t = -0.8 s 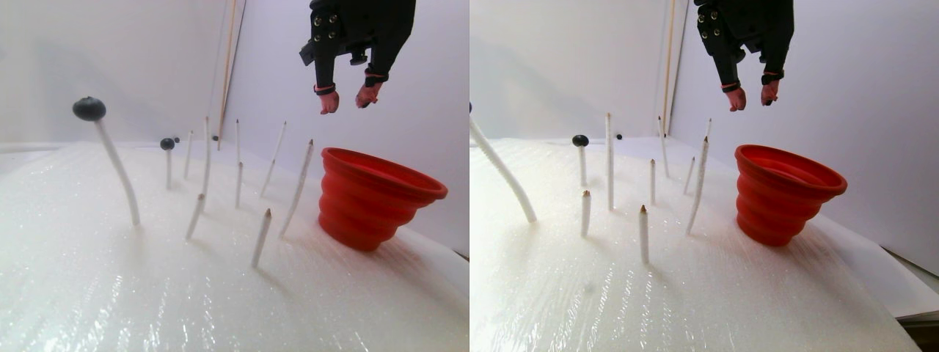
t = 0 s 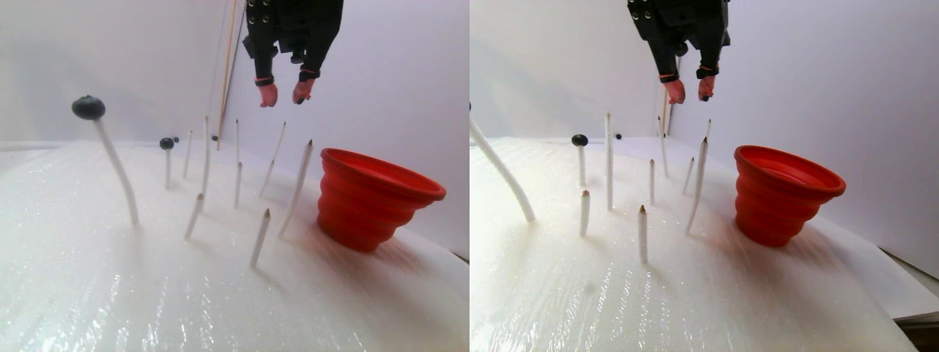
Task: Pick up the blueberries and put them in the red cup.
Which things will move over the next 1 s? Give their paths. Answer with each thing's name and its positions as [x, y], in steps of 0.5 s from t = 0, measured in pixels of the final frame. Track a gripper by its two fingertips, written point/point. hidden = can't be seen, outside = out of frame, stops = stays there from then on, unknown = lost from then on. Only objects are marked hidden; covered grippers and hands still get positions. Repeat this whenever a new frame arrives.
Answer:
robot gripper: [268, 106]/[299, 103] [236, 99]/[267, 98] [211, 91]/[242, 91]

